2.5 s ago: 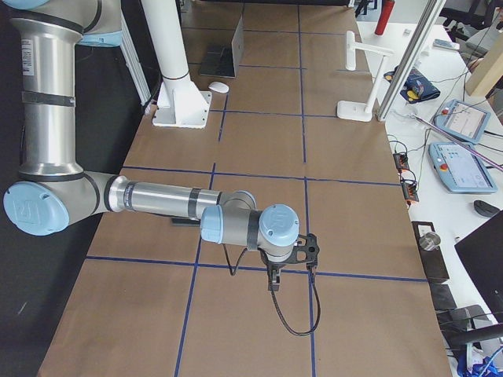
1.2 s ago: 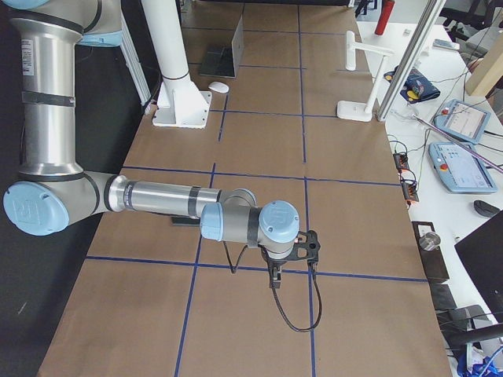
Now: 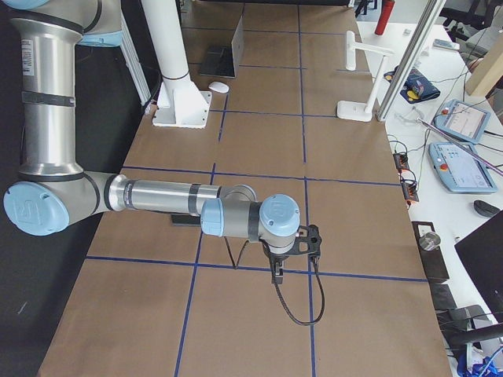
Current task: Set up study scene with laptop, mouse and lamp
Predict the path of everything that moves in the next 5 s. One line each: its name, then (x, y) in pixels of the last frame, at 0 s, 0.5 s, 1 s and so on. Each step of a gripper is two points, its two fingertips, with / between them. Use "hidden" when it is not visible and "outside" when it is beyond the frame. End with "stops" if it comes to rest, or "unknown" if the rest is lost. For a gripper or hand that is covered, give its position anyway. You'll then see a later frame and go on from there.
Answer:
grey laptop: (224, 53) (224, 53) (224, 53) (224, 53) (224, 53) (224, 53) (224, 53) (224, 53) (223, 53) (225, 51) (240, 45)
robot's left gripper: outside outside/(265, 3) (247, 5)/(260, 10) (237, 18)/(251, 21) (228, 20)/(242, 23) (228, 24)/(242, 28) (228, 30)/(243, 34) (226, 31)/(240, 35) (229, 32)/(240, 34) (240, 27)/(241, 27) (252, 17)/(253, 17)
robot's right gripper: (277, 245)/(277, 275) (282, 239)/(283, 268) (282, 234)/(283, 263) (282, 229)/(284, 258) stops

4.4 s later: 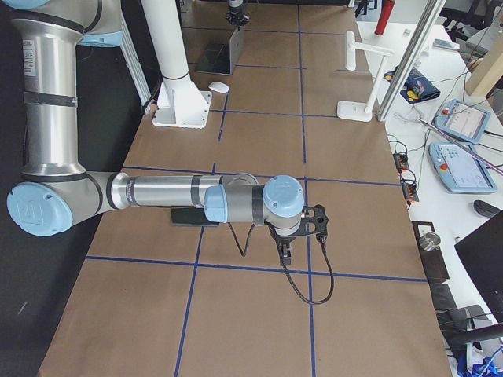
grey laptop: (222, 53) (235, 45) (254, 48) (271, 55) (282, 67) (284, 79) (287, 92) (288, 102) (288, 104) stops
robot's left gripper: (238, 29)/(239, 29) (249, 20)/(250, 20) (267, 19)/(267, 19) (288, 29)/(289, 29) (298, 37)/(299, 37) (302, 52)/(303, 52) (304, 65)/(305, 64) (306, 73)/(308, 72) (304, 76)/(305, 76) (303, 77)/(305, 76) (297, 76)/(310, 74)

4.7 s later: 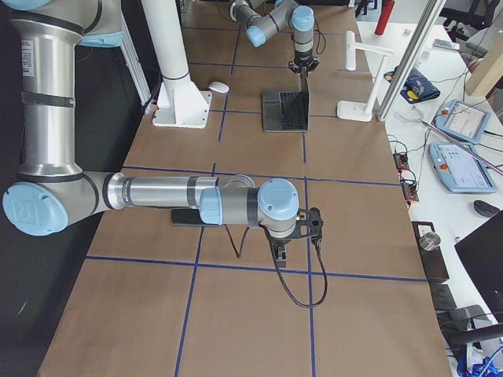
robot's left gripper: (301, 77)/(306, 76) (296, 75)/(312, 72) (293, 71)/(312, 68) (276, 51)/(293, 52) (258, 41)/(272, 46) (250, 39)/(261, 46) (242, 40)/(251, 48) stops
robot's right gripper: (280, 230)/(281, 259) (280, 231)/(281, 260) (280, 230)/(281, 259) (283, 220)/(282, 249) (275, 196)/(271, 222) (257, 186)/(253, 209) (231, 188)/(226, 209) (211, 196)/(206, 217) (202, 204)/(197, 224) (198, 209)/(193, 228) (194, 213)/(190, 232)

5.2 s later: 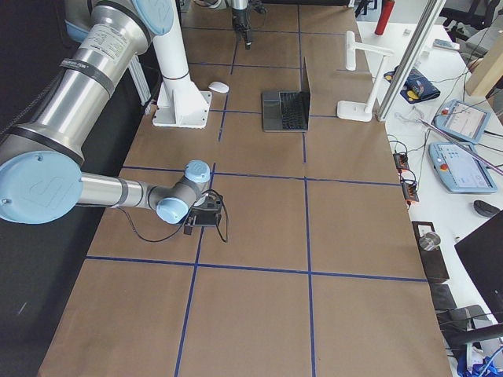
black mouse pad: (196, 214) (196, 214) (196, 214) (198, 212) (211, 196) (229, 172) (252, 146) (273, 138) (284, 136) stops
robot's right gripper: (193, 214)/(189, 233) (192, 219)/(189, 232) (192, 220)/(190, 230) (192, 223)/(192, 223) (203, 211)/(203, 211) (226, 181)/(226, 181) (248, 153)/(248, 153) (272, 142)/(272, 142) (280, 143)/(280, 143) (284, 137)/(284, 146) (290, 127)/(288, 144)

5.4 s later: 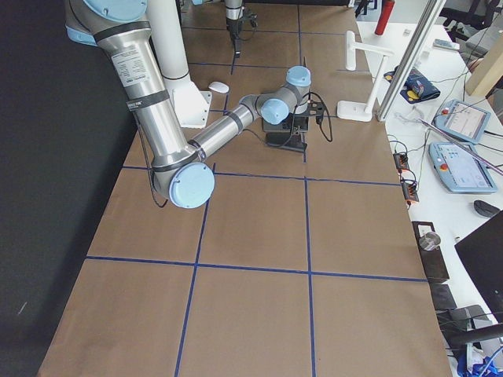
white computer mouse: (219, 87) (219, 87) (219, 87) (219, 87) (219, 87) (219, 87) (219, 87) (219, 87) (219, 87) (221, 87) (233, 89)
robot's left gripper: (234, 49)/(237, 58) (226, 64)/(226, 74) (222, 72)/(221, 82) (220, 77)/(220, 87) (220, 79)/(219, 89) (221, 82)/(220, 92) (221, 82)/(220, 92) (221, 82)/(220, 92) (221, 84)/(220, 92) (223, 83)/(223, 90) (239, 78)/(240, 84)
robot's right gripper: (295, 129)/(294, 145) (299, 136)/(301, 152) (299, 153)/(303, 172) (297, 162)/(302, 181) stops

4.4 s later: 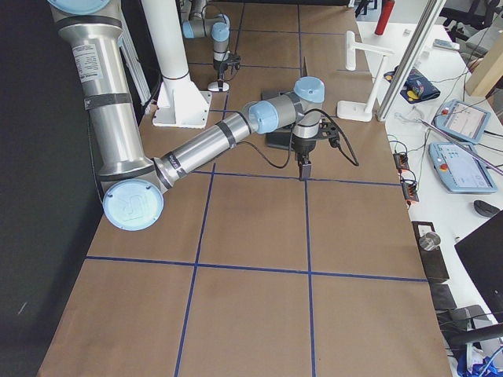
white computer mouse: (219, 86) (230, 88) (242, 90) (253, 96) (264, 112) (275, 129) hidden hidden hidden hidden hidden
robot's left gripper: (222, 84)/(221, 91) (235, 79)/(235, 86) (248, 79)/(249, 85) (255, 93)/(256, 99) (268, 109)/(269, 116) (278, 126)/(279, 133) (282, 131)/(284, 138) (283, 131)/(285, 138) (285, 128)/(287, 137) (289, 117)/(293, 126) (277, 91)/(280, 99)
robot's right gripper: (298, 161)/(302, 180) (297, 161)/(302, 180) (294, 165)/(297, 185) (295, 168)/(297, 189) (295, 187)/(299, 209) (293, 193)/(298, 217) stops

